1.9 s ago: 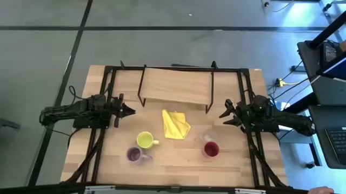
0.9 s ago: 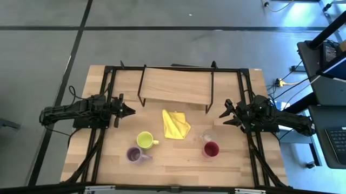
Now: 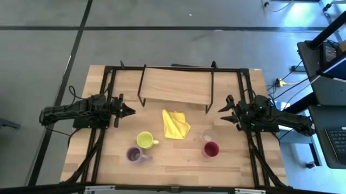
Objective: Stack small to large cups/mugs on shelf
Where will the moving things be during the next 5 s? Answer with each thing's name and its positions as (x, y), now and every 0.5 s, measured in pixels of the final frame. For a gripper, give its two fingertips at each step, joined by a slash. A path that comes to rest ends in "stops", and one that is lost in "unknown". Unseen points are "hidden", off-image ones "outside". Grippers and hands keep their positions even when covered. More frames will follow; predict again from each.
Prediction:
clear plastic cup: (208, 137) (208, 137) (208, 137) (208, 137) (208, 137) (208, 137) (208, 137) (208, 137) (208, 137) (205, 118) (203, 103)
robot's right gripper: (220, 118)/(218, 112) (229, 98)/(227, 93) (257, 88)/(254, 80) (215, 79)/(218, 75) (207, 106)/(205, 103) (221, 120)/(224, 115) (217, 131)/(220, 128) (212, 134)/(216, 131) (212, 131)/(214, 130) (211, 120)/(211, 120) (202, 91)/(202, 91)

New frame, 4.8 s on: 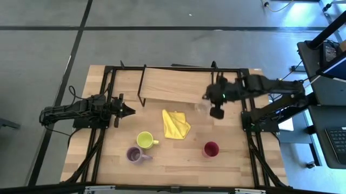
clear plastic cup: (203, 107) (202, 98) (201, 89) (201, 87) (202, 87) (202, 87) (202, 87) hidden hidden hidden hidden
robot's right gripper: (206, 99)/(206, 98) (200, 85)/(200, 84) (200, 82)/(200, 82) (201, 79)/(201, 78) (201, 81)/(202, 77) (192, 80)/(193, 77) (189, 83)/(189, 83) (195, 88)/(195, 88) (193, 92)/(193, 92) (194, 91)/(194, 91) (193, 94)/(193, 94)

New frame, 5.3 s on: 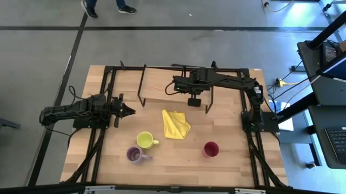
robot's right gripper: (194, 88)/(194, 88) (196, 86)/(196, 86) (195, 91)/(195, 90) (192, 76)/(194, 73) (203, 71)/(209, 68) (218, 83)/(223, 78) (214, 81)/(219, 76) (202, 83)/(206, 78) (204, 85)/(207, 79) (202, 84)/(204, 77) (199, 85)/(201, 78)

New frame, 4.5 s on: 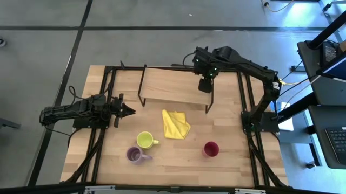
robot's right gripper: (202, 84)/(204, 77) (199, 85)/(201, 78) (192, 87)/(193, 86) (191, 88)/(192, 88) (194, 90)/(194, 90) (195, 93)/(195, 93) (195, 92)/(195, 91) (197, 84)/(197, 84) (196, 90)/(196, 90) (181, 96)/(183, 94) (166, 71)/(168, 68)

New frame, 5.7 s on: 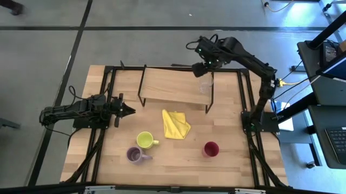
robot's right gripper: (202, 72)/(209, 69) (206, 74)/(212, 70) (210, 80)/(215, 76) (211, 86)/(216, 83) (211, 83)/(212, 82) (209, 81)/(209, 80) (207, 80)/(209, 78) (190, 83)/(191, 80) (204, 109)/(205, 106) (212, 131)/(216, 126) (197, 141)/(202, 135)

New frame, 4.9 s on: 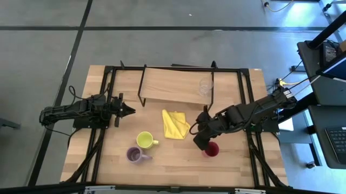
red plastic cup: (210, 150) (210, 150) (210, 150) (210, 150) (210, 150) (210, 150) (210, 150) (208, 151) (190, 134) (172, 114) (163, 102)
robot's left gripper: (136, 111)/(136, 112) (136, 111)/(136, 112) (136, 111)/(136, 112) (136, 111)/(136, 112) (136, 111)/(136, 112) (136, 111)/(136, 112) (136, 110)/(136, 111) (136, 108)/(136, 110) (133, 102)/(132, 103) (132, 100)/(131, 100) (138, 99)/(138, 99)
robot's right gripper: (199, 139)/(204, 134) (195, 138)/(198, 131) (204, 137)/(207, 129) (215, 141)/(218, 134) (214, 141)/(218, 134) (213, 144)/(216, 136) (212, 146)/(216, 139) (213, 144)/(214, 143) (198, 130)/(198, 130) (177, 106)/(177, 106) (170, 93)/(170, 93)

